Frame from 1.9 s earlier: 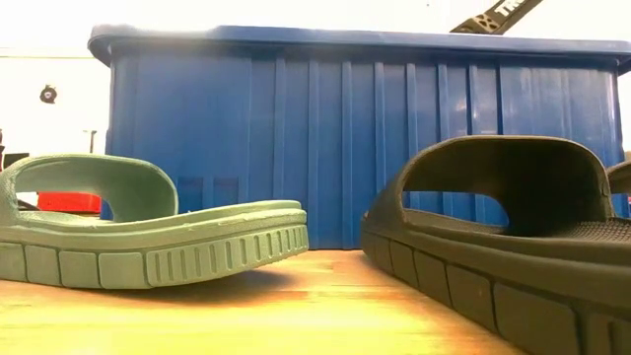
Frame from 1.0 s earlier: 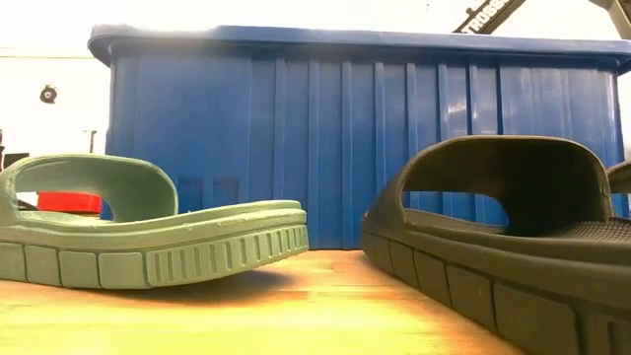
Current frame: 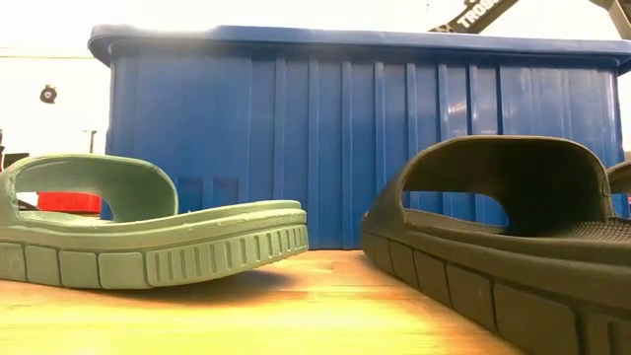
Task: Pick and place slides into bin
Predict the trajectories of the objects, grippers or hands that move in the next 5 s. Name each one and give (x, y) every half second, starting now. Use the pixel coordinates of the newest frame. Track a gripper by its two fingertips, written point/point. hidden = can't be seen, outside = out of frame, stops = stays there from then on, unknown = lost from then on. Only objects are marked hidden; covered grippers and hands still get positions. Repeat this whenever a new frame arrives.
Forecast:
left gripper: outside outside outside outside outside outside outside outside (158, 51)/(197, 8) (121, 98)/(169, 90) (41, 148)/(87, 172)
right gripper: (399, 182)/(434, 182) (396, 180)/(434, 180) (399, 133)/(438, 133) outside outside outside outside outside outside outside outside

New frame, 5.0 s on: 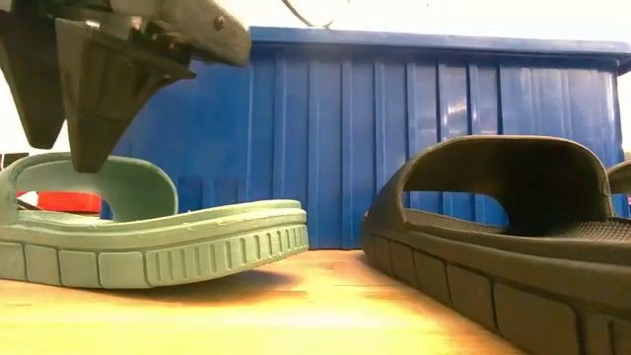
green slide sandal: (136, 231) (136, 231) (139, 140) (136, 79) hidden (359, 2) (331, 54) hidden hidden hidden hidden
left gripper: (41, 148)/(87, 172) (32, 187)/(69, 206) (71, 134)/(90, 140) outside outside outside (311, 59)/(327, 59) (323, 86)/(341, 86) (335, 112)/(354, 112) (348, 139)/(368, 139) (364, 170)/(383, 170)

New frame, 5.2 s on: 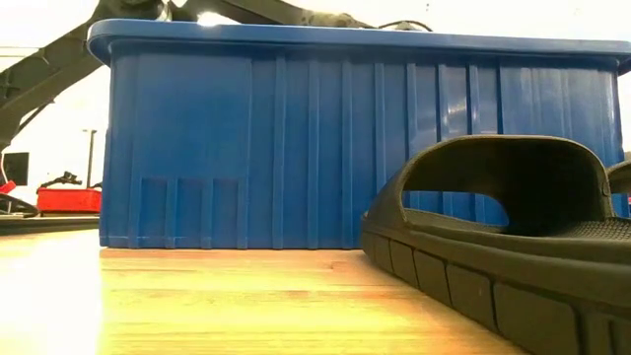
left gripper: (370, 182)/(389, 182) (350, 197)/(373, 197) (332, 198)/(362, 198) (318, 197)/(355, 197) (313, 190)/(355, 190) (311, 186)/(355, 186) (312, 174)/(356, 174) (315, 147)/(360, 147) (319, 119)/(363, 119) outside outside

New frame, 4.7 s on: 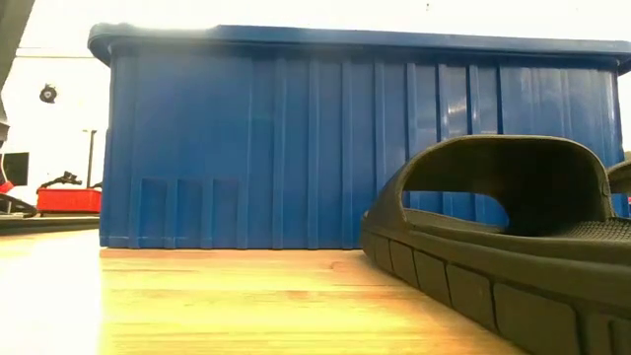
right gripper: outside outside outside outside outside outside (389, 84)/(419, 84) (389, 123)/(419, 123) (389, 162)/(419, 162) (393, 178)/(419, 178) (395, 182)/(419, 182)

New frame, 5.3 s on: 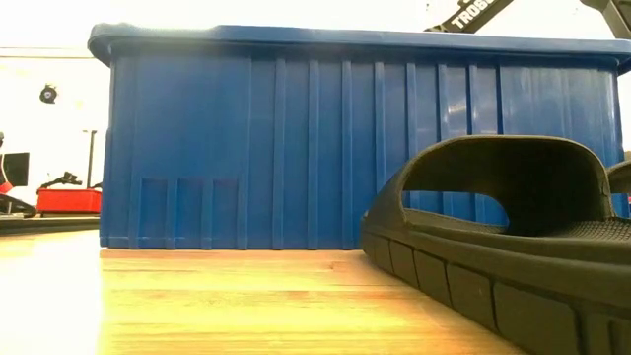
right gripper: (396, 182)/(419, 182) (406, 142)/(430, 142) (417, 114)/(442, 114) (432, 131)/(456, 131) (447, 149)/(471, 149) (458, 161)/(483, 161) (458, 153)/(483, 153) (458, 150)/(483, 150) (458, 144)/(486, 144) (458, 136)/(488, 136) (455, 122)/(487, 122)

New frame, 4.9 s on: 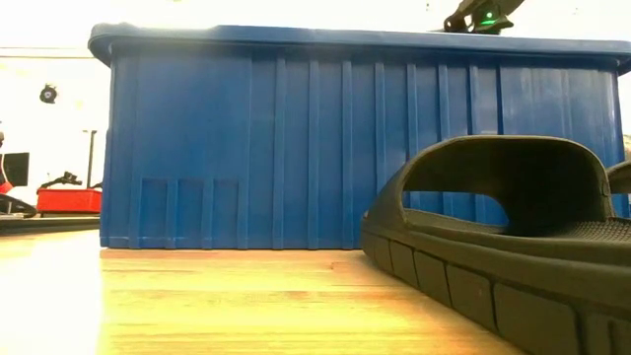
black slide sandal: (625, 212) (625, 212) (625, 212) (625, 212) (625, 212) (625, 212) (625, 212) (625, 212) (622, 210) (622, 204) (623, 192)
right gripper: (456, 130)/(488, 130) (437, 93)/(469, 93) outside outside outside outside outside outside outside (624, 190)/(629, 195) outside

